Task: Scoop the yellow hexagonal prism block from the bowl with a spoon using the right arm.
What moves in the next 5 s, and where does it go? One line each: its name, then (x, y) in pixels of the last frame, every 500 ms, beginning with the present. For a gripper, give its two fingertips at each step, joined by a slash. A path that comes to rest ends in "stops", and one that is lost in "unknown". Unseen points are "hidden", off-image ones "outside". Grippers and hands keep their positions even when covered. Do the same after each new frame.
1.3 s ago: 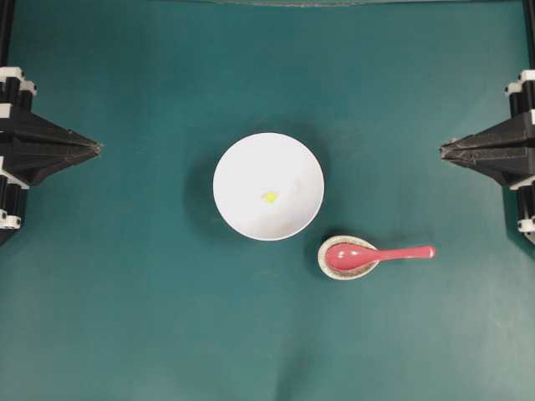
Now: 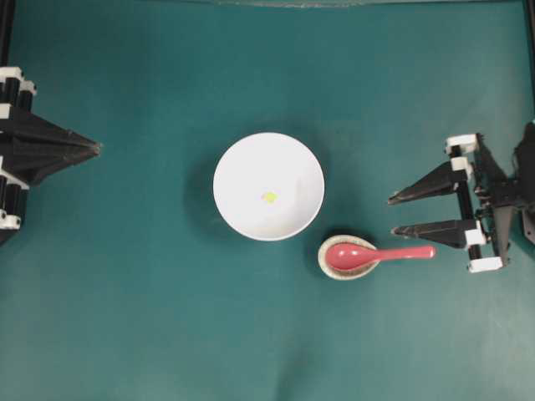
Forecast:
red spoon: (375, 255) (375, 255) (375, 255) (375, 255) (374, 256) (369, 250) (344, 214) (323, 185) (309, 189) (306, 192) (298, 193)
left gripper: (101, 146)/(101, 152) (101, 146)/(101, 152) (102, 146)/(102, 153) (103, 147)/(103, 153) (104, 147)/(104, 153) (105, 148)/(105, 154) (107, 151)/(107, 157) (109, 155)/(109, 161) stops
right gripper: (388, 200)/(391, 231) (380, 229)/(385, 257) (383, 237)/(385, 263) (384, 242)/(386, 265) (384, 244)/(386, 264) (380, 240)/(383, 255) (360, 202)/(361, 217) (336, 175)/(336, 185) (319, 181)/(319, 189) (315, 185)/(315, 193) (307, 185)/(307, 194)

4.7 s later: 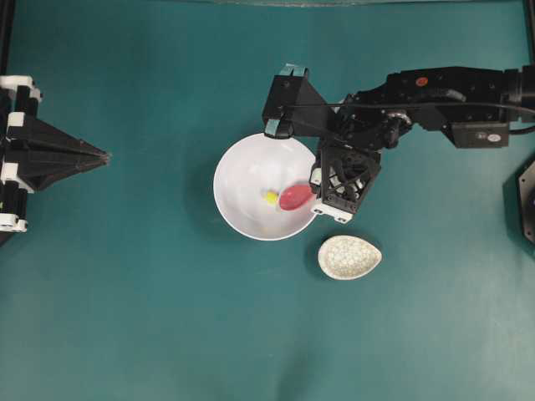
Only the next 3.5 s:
red spoon: (307, 193) (289, 192) (275, 183) (264, 175) (262, 161) (274, 143) (292, 138) (298, 145)
yellow hexagonal block: (271, 197) (257, 193) (243, 182) (234, 176) (229, 163) (242, 145) (261, 137) (267, 145)
right gripper: (316, 185)/(316, 194) (299, 185)/(299, 194) (284, 176)/(284, 185) (272, 168)/(272, 177) (271, 154)/(271, 164) (292, 133)/(290, 149) (310, 129)/(309, 146) (316, 134)/(314, 152)

